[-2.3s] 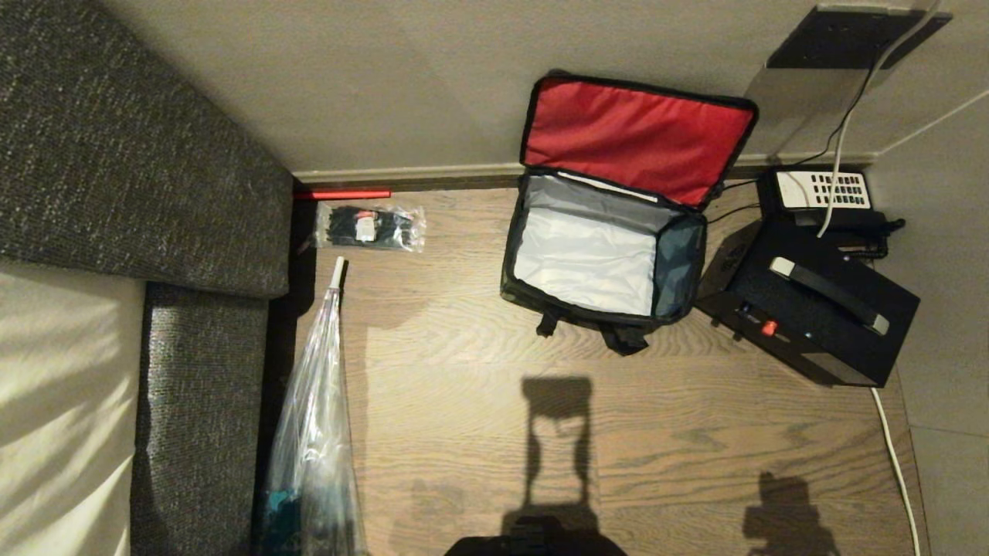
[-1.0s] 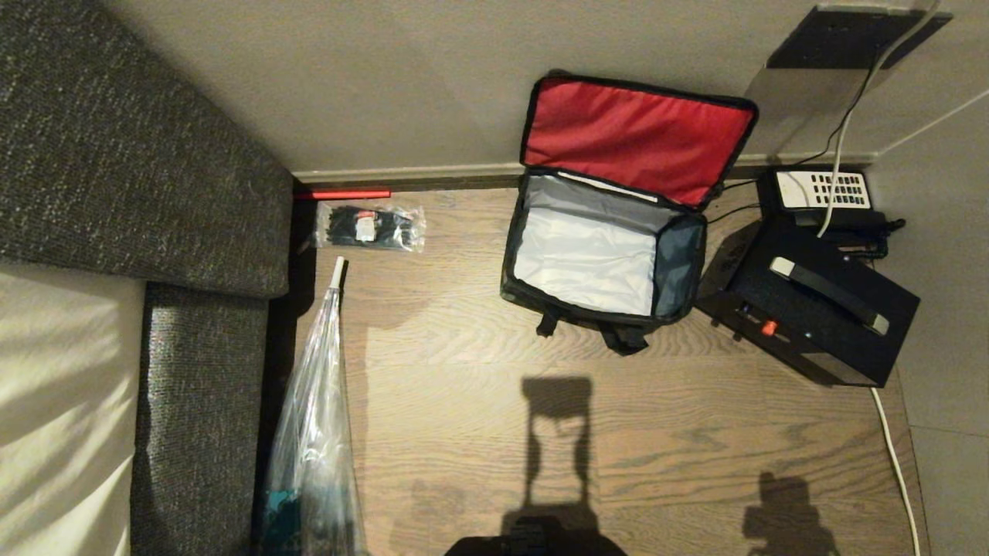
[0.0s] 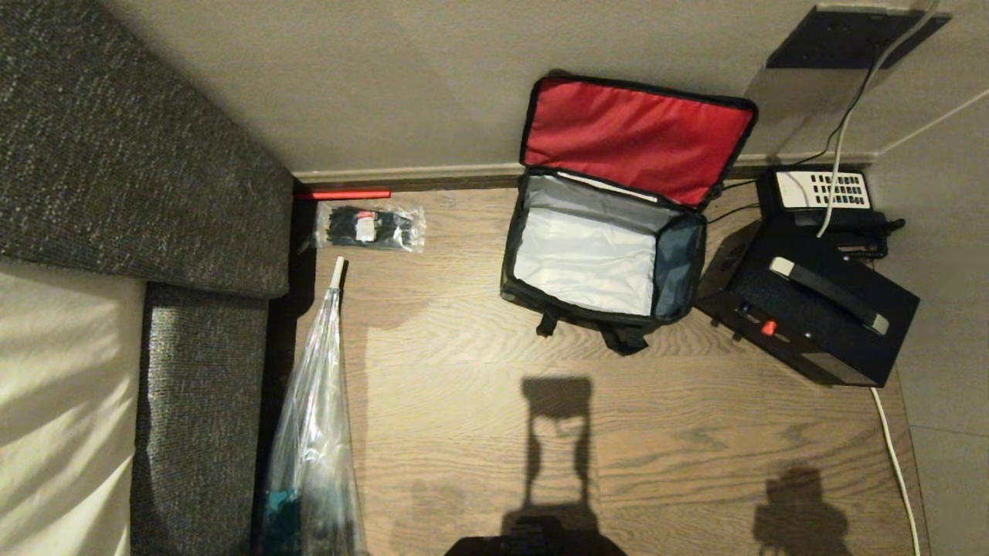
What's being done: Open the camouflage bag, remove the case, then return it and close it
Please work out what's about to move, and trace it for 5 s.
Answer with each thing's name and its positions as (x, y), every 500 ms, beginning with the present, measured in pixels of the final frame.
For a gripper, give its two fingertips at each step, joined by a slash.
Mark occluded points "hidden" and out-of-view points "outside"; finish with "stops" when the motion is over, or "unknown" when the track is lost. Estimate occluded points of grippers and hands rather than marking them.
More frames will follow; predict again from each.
black case with handle: (810, 300) (810, 300) (810, 300) (810, 300) (810, 300) (810, 300) (813, 294) (820, 286) (822, 284) (818, 287) (814, 291)
robot's right gripper: outside (965, 338)/(967, 339) (821, 267)/(837, 272) (805, 305)/(855, 295) (842, 314)/(899, 267) (834, 305)/(887, 254) (830, 284)/(886, 237) (840, 264)/(897, 220) (847, 264)/(904, 222) (852, 267)/(886, 242) (869, 252)/(879, 245)

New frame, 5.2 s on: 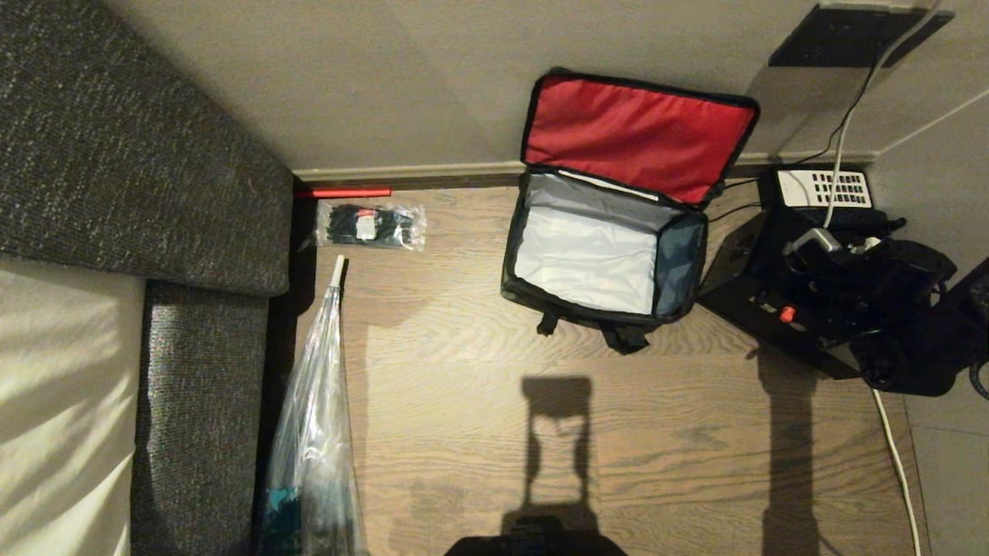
black case with handle: (813, 292) (835, 260) (862, 234) (885, 220) (865, 213) (832, 211) (772, 213) (714, 211) (668, 208) (636, 206) (619, 213)
robot's right gripper: (872, 251)/(882, 245) (914, 224)/(921, 219) (977, 181)/(987, 174) outside outside (958, 132)/(971, 121) (879, 133)/(891, 123) (801, 126)/(811, 116) (738, 130)/(746, 120) (695, 126)/(702, 116) (666, 131)/(672, 122)

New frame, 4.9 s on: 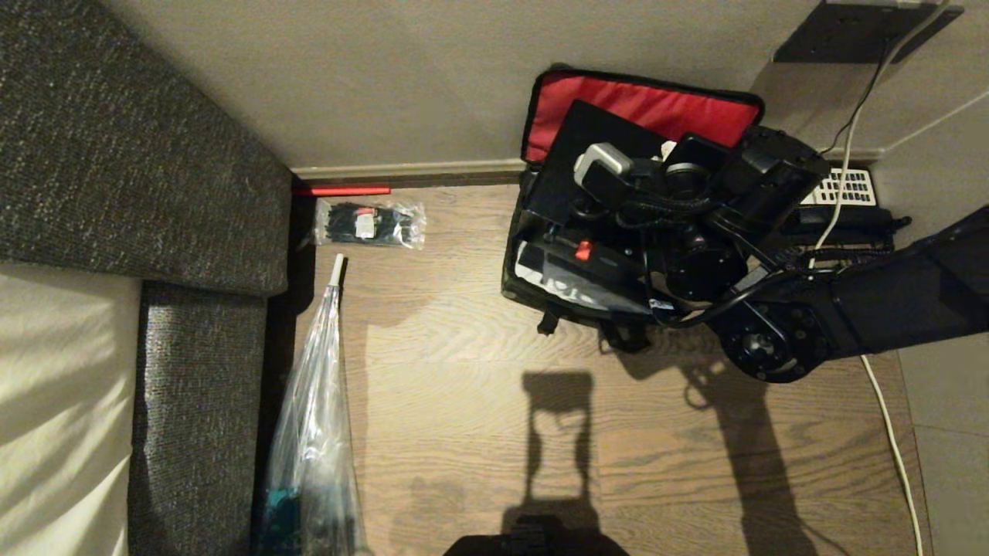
black case with handle: (620, 212) (611, 219) (615, 226) (619, 233) (619, 248) (617, 261) (620, 265) (619, 270) (615, 274) stops
camouflage bag with red-lined lid: (624, 204) (623, 204) (625, 205) (627, 205) (630, 207) (631, 210) (636, 215) (637, 218) (637, 221) stops
robot's right gripper: (669, 131)/(676, 122) (651, 141)/(657, 133) (642, 147)/(647, 138) (654, 159)/(659, 150) (651, 179)/(655, 171) (633, 196)/(637, 189) (634, 207)/(638, 200) (630, 215)/(634, 208) (626, 221)/(629, 215) (622, 231)/(626, 224) (619, 266)/(638, 230)

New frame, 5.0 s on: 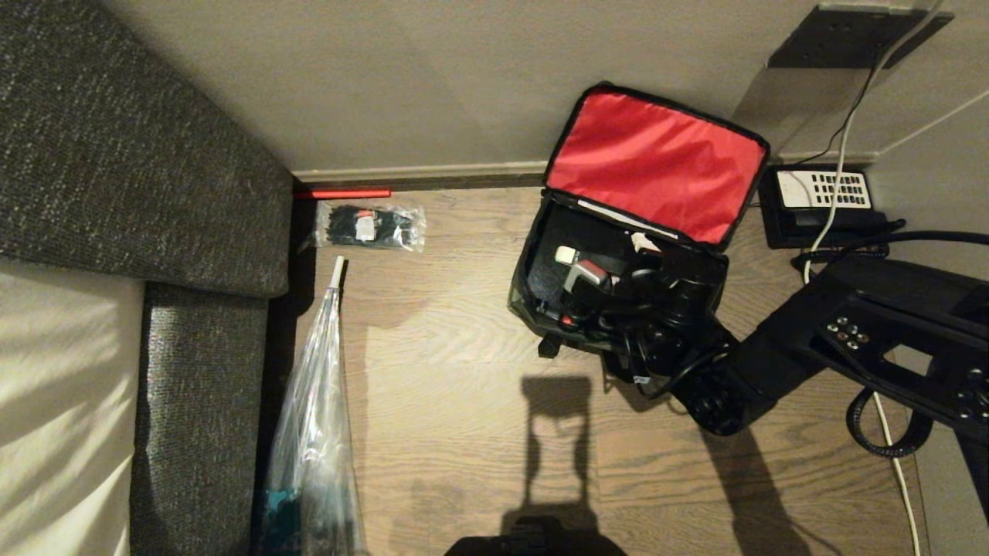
robot's right gripper: (619, 266)/(638, 230) (634, 315)/(655, 269) (762, 299)/(763, 297) (916, 397)/(918, 395) (945, 487)/(947, 486) (943, 505)/(944, 506) (886, 391)/(888, 392) (811, 257)/(813, 259) (770, 205)/(790, 230) (770, 163)/(794, 197) (758, 160)/(776, 200)

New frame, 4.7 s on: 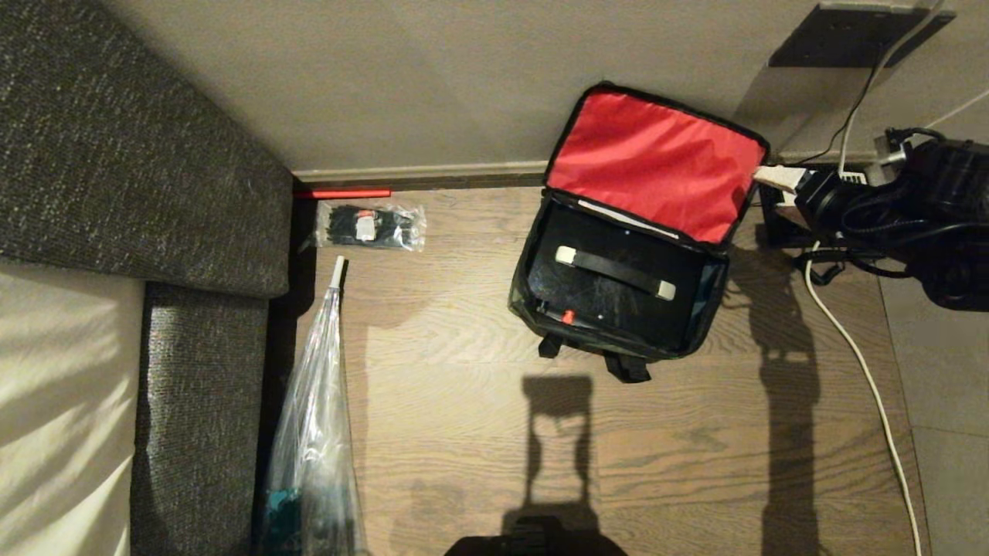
camouflage bag with red-lined lid: (634, 227) (634, 227) (634, 227) (634, 228) (636, 229) (634, 252) (624, 278) stops
robot's right gripper: (763, 165)/(787, 198) (754, 154)/(770, 195) (744, 147)/(758, 186) (744, 158)/(750, 175) (750, 180)/(750, 181) (743, 244)/(743, 245) (738, 282)/(740, 283) (706, 354)/(726, 348) (724, 351)/(745, 345) (748, 237)/(771, 243) (720, 182)/(747, 195)

